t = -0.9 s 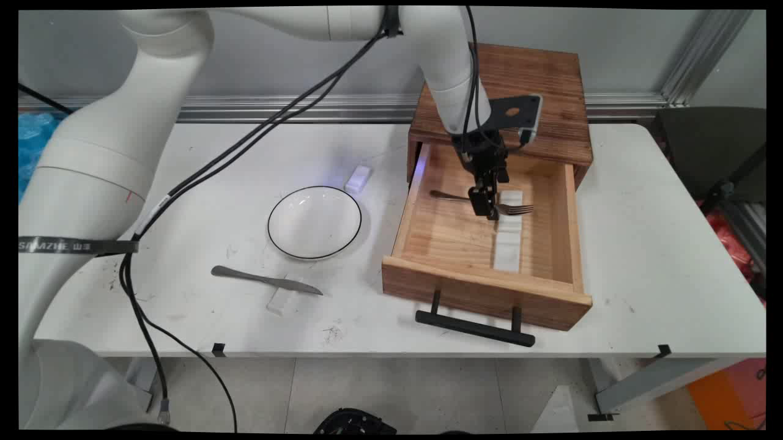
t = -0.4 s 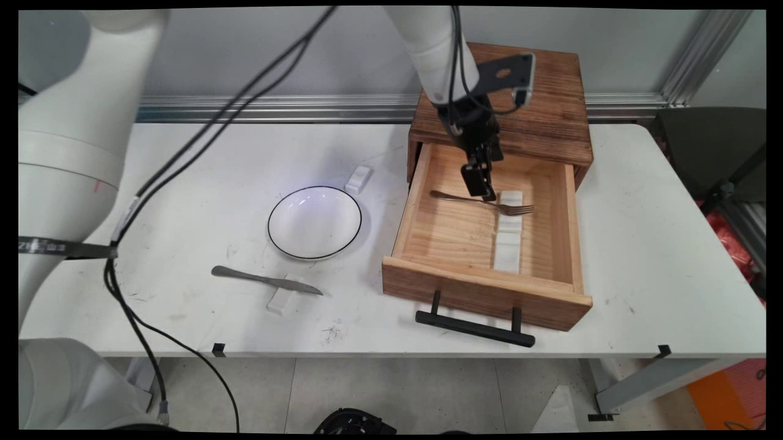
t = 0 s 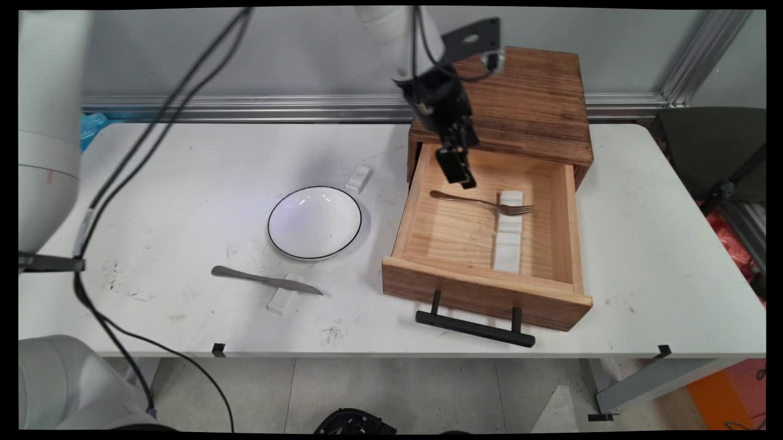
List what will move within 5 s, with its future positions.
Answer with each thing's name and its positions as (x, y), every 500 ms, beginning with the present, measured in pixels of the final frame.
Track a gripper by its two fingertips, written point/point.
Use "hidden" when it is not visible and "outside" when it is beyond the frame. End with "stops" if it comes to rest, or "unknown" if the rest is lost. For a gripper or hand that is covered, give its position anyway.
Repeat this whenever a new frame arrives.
black robot gripper: (471, 187)/(476, 144) (414, 190)/(418, 146) (354, 203)/(363, 158) (284, 230)/(299, 183) (249, 253)/(268, 207) (239, 272)/(260, 227) (244, 284)/(265, 240) (241, 293)/(264, 250) (250, 297)/(267, 264) (259, 292)/(265, 283) (255, 291)/(260, 284)

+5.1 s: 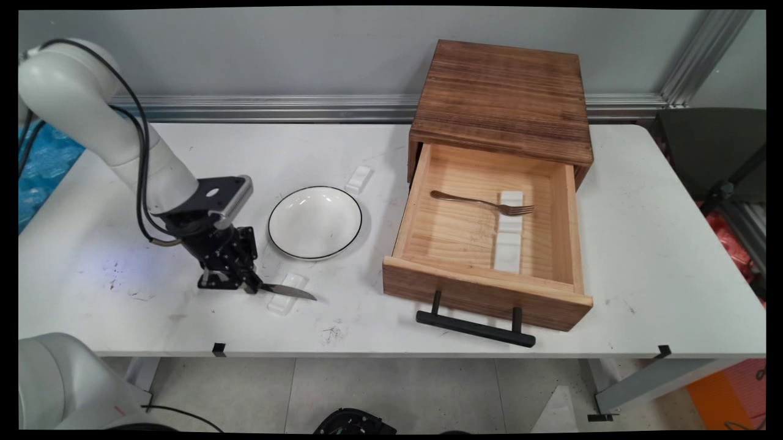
silver table knife: (258, 286) (242, 260) (253, 213) (315, 168) (379, 173) (444, 179) (499, 187) (498, 214) (491, 232) (486, 243) (484, 246)
black robot gripper: (253, 291)/(258, 284) (234, 266)/(240, 258) (244, 221)/(248, 212) (308, 178)/(311, 169) (371, 183)/(374, 174) (434, 188)/(436, 179) (488, 195)/(490, 187) (486, 220)/(488, 212) (480, 238)/(483, 230) (475, 248)/(477, 239) (477, 256)/(482, 235)

